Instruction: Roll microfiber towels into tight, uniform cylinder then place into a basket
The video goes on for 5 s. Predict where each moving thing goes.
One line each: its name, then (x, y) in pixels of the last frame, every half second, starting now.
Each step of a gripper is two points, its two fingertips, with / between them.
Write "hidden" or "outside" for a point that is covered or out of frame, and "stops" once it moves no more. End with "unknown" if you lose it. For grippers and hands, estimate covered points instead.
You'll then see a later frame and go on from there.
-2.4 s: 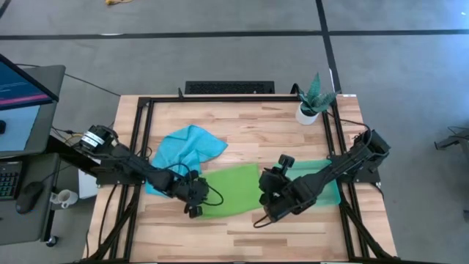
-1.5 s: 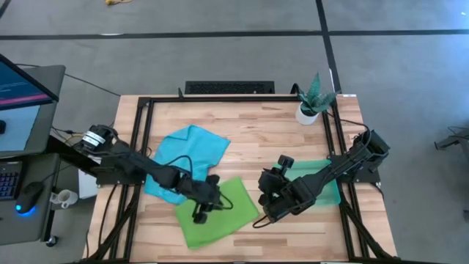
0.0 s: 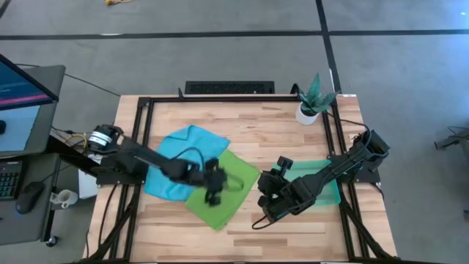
green microfiber towel: (222, 189) (222, 189) (229, 192) (233, 193) (233, 195) (233, 200) (232, 205) (235, 198) (236, 195) (233, 199) (231, 202)
robot's left gripper: (228, 186)/(228, 190) (223, 208)/(223, 212) (239, 212)/(239, 215) (230, 179)/(230, 182) (225, 172)/(226, 175) (223, 184)/(224, 187) (237, 191)/(237, 194) (238, 173)/(238, 176) (238, 180)/(238, 183) (230, 191)/(230, 194) (213, 223)/(212, 226)
robot's right gripper: (262, 174)/(263, 171) (261, 175)/(262, 172) (261, 175)/(263, 172) (261, 177)/(263, 174) (259, 176)/(261, 173) (260, 180)/(261, 177) (260, 181)/(262, 178) (260, 181)/(262, 178) (260, 181)/(262, 178) (261, 187)/(262, 184) (262, 217)/(262, 213)

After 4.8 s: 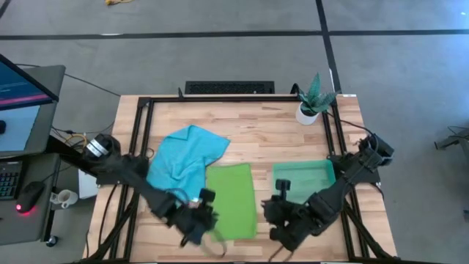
green microfiber towel: (231, 202) (231, 202) (231, 202) (231, 202) (231, 202) (231, 201) (231, 200) (232, 202) (237, 206) (236, 213) (234, 216)
robot's left gripper: (219, 216)/(218, 220) (210, 227)/(208, 231) (211, 233)/(207, 244) (216, 236)/(213, 245) (216, 233)/(213, 242) (216, 231)/(214, 239) (216, 230)/(215, 234) (219, 230)/(219, 231) (216, 237)/(216, 237) (215, 243)/(215, 243) (212, 241)/(212, 242)
robot's right gripper: (262, 207)/(262, 203) (259, 230)/(258, 223) (257, 242)/(254, 228) (256, 244)/(253, 232) (252, 239)/(249, 228) (253, 234)/(250, 223) (254, 231)/(253, 222) (254, 228)/(254, 227) (258, 236)/(258, 235) (256, 241)/(256, 240) (255, 244)/(255, 244)

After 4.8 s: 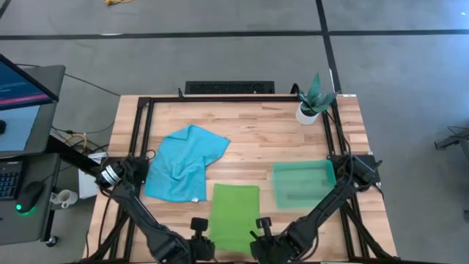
green microfiber towel: (234, 219) (234, 213) (235, 209) (236, 207) (236, 207) (235, 206) (235, 205) (235, 205) (236, 205) stops
robot's left gripper: (211, 246)/(211, 246) (214, 226)/(214, 226) (217, 211)/(217, 211) (217, 201)/(217, 201) (217, 197)/(217, 197) (211, 191)/(212, 196) (205, 205)/(206, 209) (207, 206)/(207, 207) (214, 216)/(214, 216) (221, 236)/(221, 236) (228, 228)/(228, 228)
robot's right gripper: (256, 247)/(256, 247) (255, 222)/(255, 222) (252, 207)/(252, 207) (254, 201)/(254, 201) (253, 199)/(253, 199) (253, 199)/(253, 198) (254, 199)/(254, 199) (253, 200)/(254, 200) (254, 200)/(255, 199) (256, 199)/(257, 198) (258, 198)/(259, 197)

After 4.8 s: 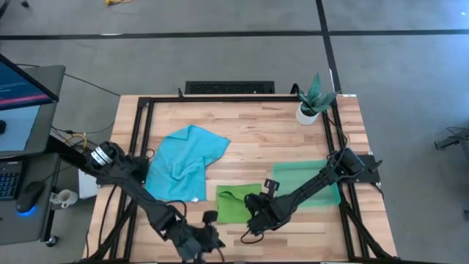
robot's left gripper: (227, 243)/(227, 243) (227, 211)/(227, 211) (224, 201)/(224, 201) (223, 193)/(223, 193) (226, 203)/(226, 203) (223, 207)/(223, 207) (221, 207)/(221, 207) (212, 220)/(212, 220) (215, 227)/(215, 227) (216, 222)/(216, 224) (217, 214)/(216, 224)
robot's right gripper: (258, 198)/(259, 197) (258, 195)/(258, 194) (258, 197)/(260, 194) (264, 190)/(266, 186) (255, 202)/(256, 199) (254, 212)/(254, 212) (256, 213)/(256, 213) (263, 226)/(263, 225) (261, 238)/(261, 237) (256, 239)/(256, 237) (253, 236)/(251, 228)

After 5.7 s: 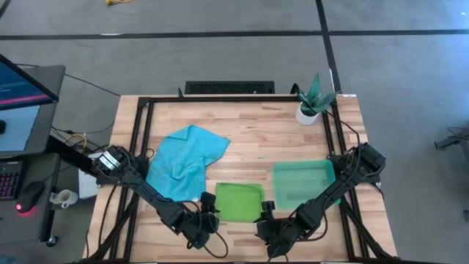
green microfiber towel: (239, 202) (240, 202) (240, 202) (236, 205) (232, 213) (232, 213) (232, 213) (234, 214) (235, 217) (235, 227) (233, 229)
robot's left gripper: (221, 212)/(219, 221) (222, 211)/(219, 219) (219, 213)/(218, 221) (215, 219)/(215, 228) (214, 228)/(214, 237) (215, 227)/(215, 236) (216, 227)/(215, 236) (216, 223)/(216, 230) (213, 233)/(213, 233) (212, 252)/(212, 252) (212, 251)/(212, 251)
robot's right gripper: (255, 234)/(253, 222) (253, 236)/(252, 225) (253, 226)/(253, 216) (252, 227)/(252, 216) (253, 230)/(253, 219) (252, 231)/(251, 220) (254, 229)/(253, 218) (253, 227)/(253, 221) (255, 236)/(255, 235) (254, 250)/(254, 249) (250, 236)/(250, 235)

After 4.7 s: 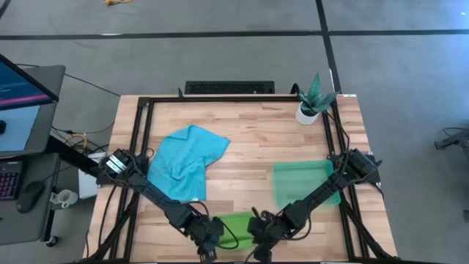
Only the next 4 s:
robot's left gripper: (212, 251)/(212, 251) (211, 251)/(212, 252) (209, 252)/(209, 253) (210, 246)/(210, 247) (210, 244)/(211, 245) (204, 240)/(204, 245) (207, 250)/(206, 256) (222, 242)/(221, 248) (215, 230)/(215, 236)
robot's right gripper: (254, 243)/(254, 243) (247, 232)/(247, 232) (255, 254)/(256, 254) (257, 245)/(257, 245) (256, 240)/(257, 240) stops

